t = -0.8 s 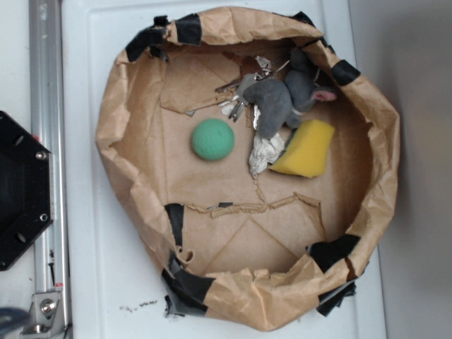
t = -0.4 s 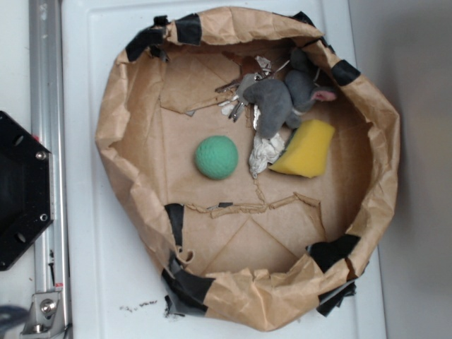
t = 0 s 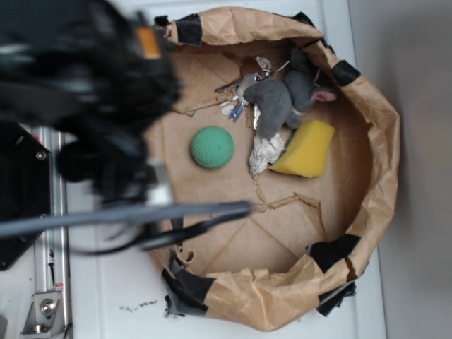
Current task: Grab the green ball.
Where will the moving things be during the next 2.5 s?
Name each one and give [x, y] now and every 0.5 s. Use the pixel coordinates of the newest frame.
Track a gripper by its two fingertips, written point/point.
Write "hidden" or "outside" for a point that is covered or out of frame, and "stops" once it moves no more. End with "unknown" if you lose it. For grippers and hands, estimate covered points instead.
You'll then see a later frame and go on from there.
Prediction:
green ball: [212, 147] hidden hidden hidden hidden [242, 168]
black robot gripper: [124, 88]/[113, 159] [163, 103]/[156, 166] [202, 118]/[198, 174] [224, 128]/[222, 180] [235, 136]/[233, 187] [244, 143]/[242, 192]

